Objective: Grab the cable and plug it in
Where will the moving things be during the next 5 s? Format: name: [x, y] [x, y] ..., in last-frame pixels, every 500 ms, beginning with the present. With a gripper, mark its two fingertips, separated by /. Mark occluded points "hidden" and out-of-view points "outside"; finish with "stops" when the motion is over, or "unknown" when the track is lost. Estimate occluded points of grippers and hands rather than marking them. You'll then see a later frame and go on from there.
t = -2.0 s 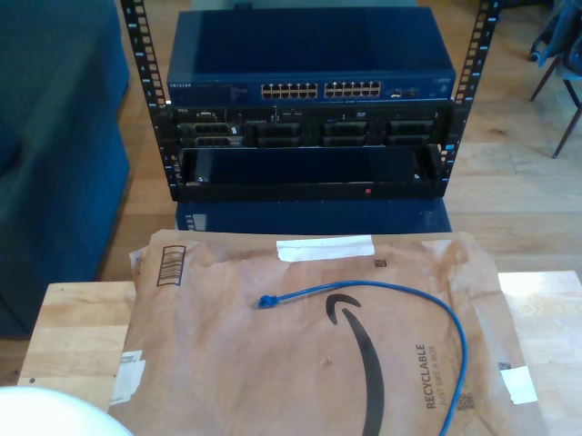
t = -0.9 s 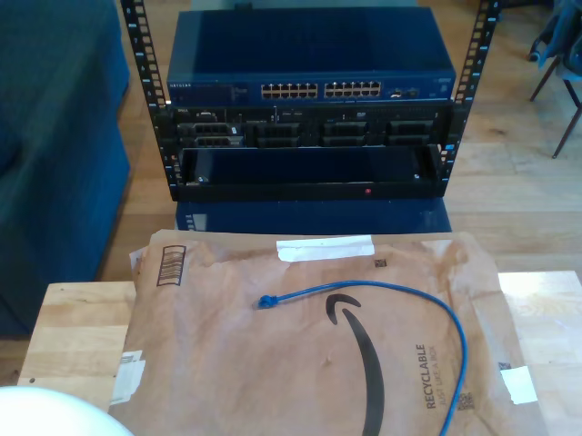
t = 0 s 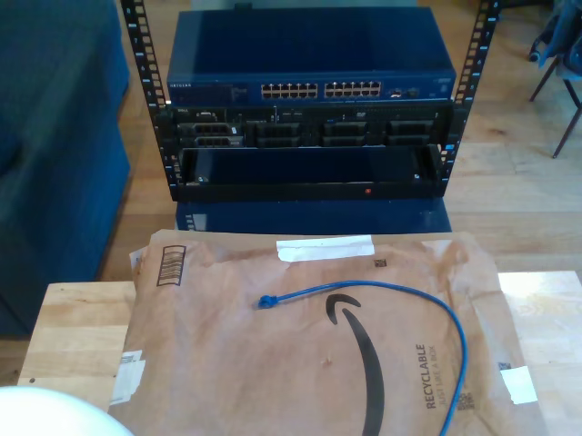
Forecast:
robot's left gripper: outside outside outside outside outside outside outside [3, 421]/[27, 364] [79, 382]/[92, 335] [91, 378]/[102, 333] [91, 378]/[102, 333]
robot's right gripper: outside outside outside outside outside outside outside [387, 271]/[405, 320] [311, 260]/[322, 307] [290, 275]/[296, 315] [284, 288]/[288, 313]

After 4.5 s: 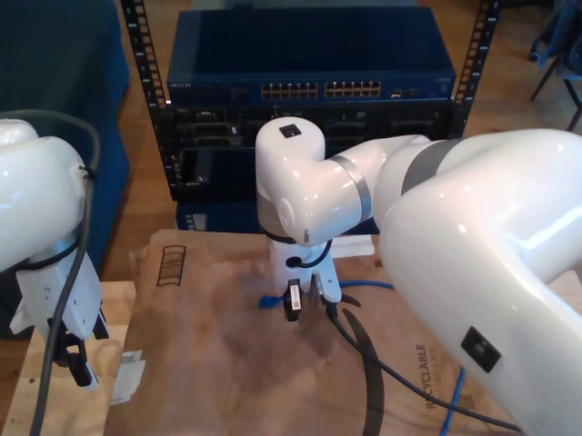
blue ethernet cable: [431, 299] [431, 300] [431, 302] [475, 311] [494, 309] [484, 301] [471, 297] [462, 294] [455, 288] [462, 265] [465, 256]
robot's left gripper: [91, 378]/[102, 333] [91, 378]/[102, 333] [91, 378]/[102, 333] [154, 320]/[156, 278] [254, 277]/[257, 231] [305, 251]/[314, 201] [292, 222]/[303, 170] [290, 224]/[303, 172] [285, 217]/[301, 162] [289, 166]/[306, 107] [295, 165]/[315, 112]
robot's right gripper: [290, 275]/[296, 315] [284, 288]/[288, 313] [277, 304]/[278, 310] [341, 271]/[342, 278] [370, 245]/[369, 253] [359, 226]/[357, 233] [347, 207]/[345, 215] [337, 202]/[335, 211] [333, 194]/[332, 203] [346, 154]/[345, 163] [351, 132]/[350, 140]

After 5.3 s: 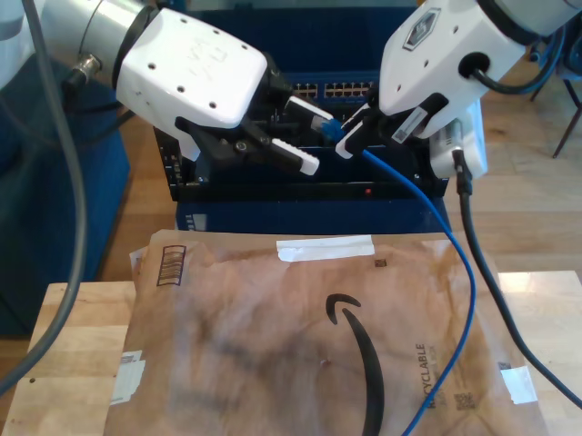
blue ethernet cable: [464, 259] [468, 263] [472, 266] [479, 268] [468, 263] [458, 258] [458, 254] [453, 254] [442, 263] [448, 260] [455, 256]
robot's left gripper: [300, 161]/[315, 120] [315, 147]/[323, 123] [314, 149]/[321, 128] [320, 150]/[322, 143] [303, 154]/[306, 150] [269, 116]/[273, 113] [262, 103]/[267, 103] [245, 97]/[252, 97] [239, 102]/[247, 103] stops
robot's right gripper: [349, 136]/[347, 145] [349, 141]/[348, 150] [348, 143]/[347, 151] [351, 138]/[350, 155] [404, 56]/[409, 134] outside/[369, 103] outside/[361, 108] [308, 33]/[305, 143] [276, 56]/[277, 138] [273, 79]/[273, 123] [271, 81]/[271, 123]

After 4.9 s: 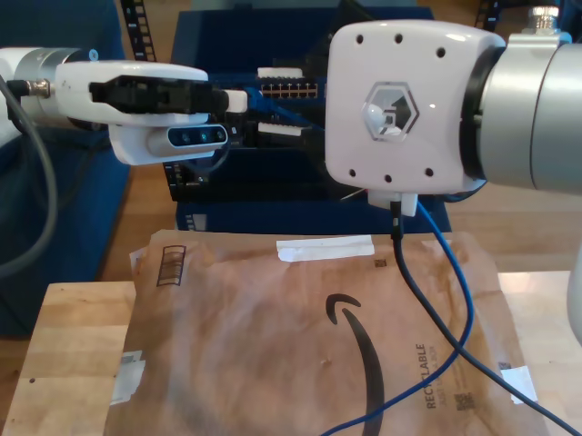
blue ethernet cable: [452, 257] [467, 251] [483, 245] [498, 239] [498, 237] [547, 258] [573, 311] [568, 342] [566, 352] [564, 361] [564, 361]
robot's left gripper: [239, 106]/[246, 106] [238, 107]/[246, 108] [238, 109]/[246, 110] [238, 108]/[246, 109] [167, 46]/[207, 49] [55, 134]/[77, 122] outside outside outside outside outside
robot's right gripper: [272, 80]/[272, 122] [269, 82]/[269, 119] [268, 90]/[268, 115] [265, 96]/[265, 110] [258, 88]/[258, 101] [427, 116]/[426, 125] [474, 199]/[474, 206] [486, 231]/[486, 238] [485, 254]/[485, 261] [484, 273]/[484, 280] [485, 290]/[485, 297]

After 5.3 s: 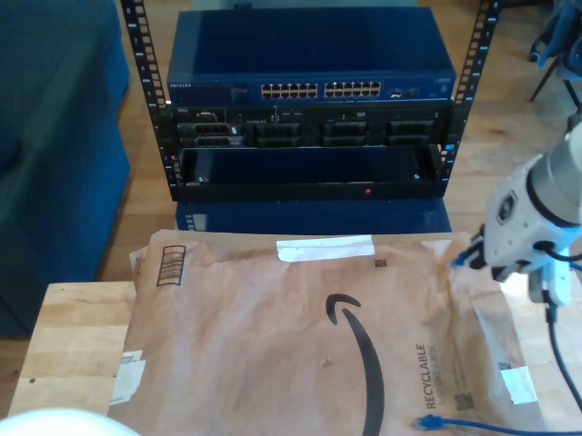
blue ethernet cable: [564, 354] [555, 318] [546, 291] [514, 263] [505, 254] [505, 235] [510, 233] [507, 237] [496, 238] [492, 238] [485, 236]
robot's right gripper: [479, 255]/[478, 262] [431, 214]/[430, 222] [412, 170]/[411, 177] [386, 145]/[385, 152] [385, 143]/[385, 150] [383, 97]/[382, 104] [381, 111]/[380, 117] [385, 117]/[384, 123] [388, 102]/[387, 108] [381, 102]/[380, 107] [374, 101]/[373, 106]

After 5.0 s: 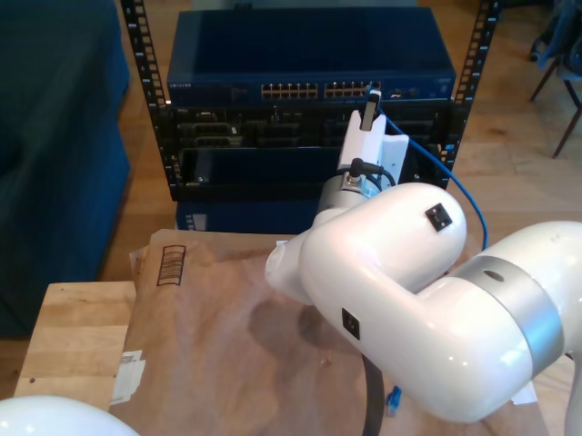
blue ethernet cable: [485, 236] [485, 235] [485, 234] [485, 232] [483, 232] [476, 241] [454, 250] stops
robot's right gripper: [374, 101]/[373, 106] [376, 102]/[375, 107] [380, 98]/[379, 102] [382, 96]/[381, 100] [379, 94]/[379, 98] [370, 101]/[368, 121] [449, 150]/[454, 200] outside outside outside outside

